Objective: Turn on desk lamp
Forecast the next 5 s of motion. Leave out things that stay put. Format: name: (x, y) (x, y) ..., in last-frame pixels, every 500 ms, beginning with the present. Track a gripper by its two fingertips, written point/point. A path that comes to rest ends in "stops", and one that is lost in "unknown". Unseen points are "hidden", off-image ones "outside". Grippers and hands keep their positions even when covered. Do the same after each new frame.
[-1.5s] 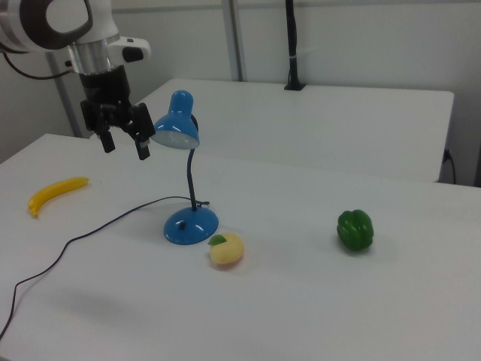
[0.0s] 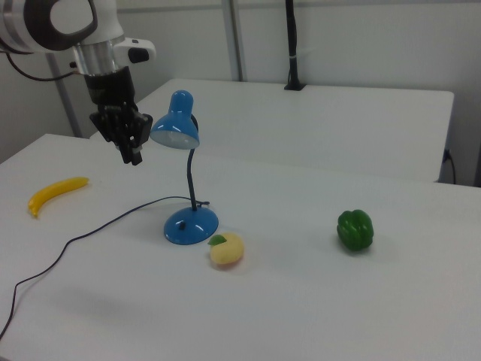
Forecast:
black two-finger gripper: (127, 162)/(137, 164) (136, 188)/(144, 190) (146, 215)/(152, 216) (156, 238)/(160, 238) (168, 242)/(173, 241) (175, 234)/(179, 233) (178, 231)/(182, 230) (179, 229)/(183, 229) stops

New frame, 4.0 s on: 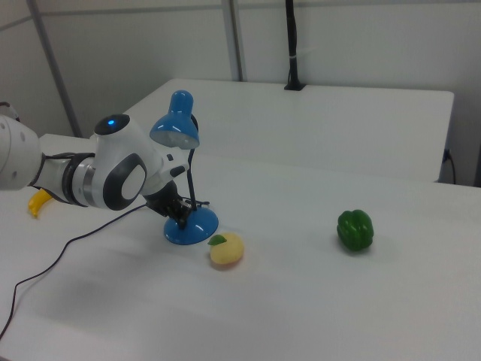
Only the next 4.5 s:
black two-finger gripper: (180, 228)/(185, 227) (181, 228)/(186, 227) (182, 227)/(186, 227) (182, 227)/(187, 226) (183, 226)/(188, 225) (181, 222)/(186, 222) (163, 206)/(169, 206) (144, 189)/(152, 190) (127, 174)/(139, 177) (117, 168)/(144, 173)

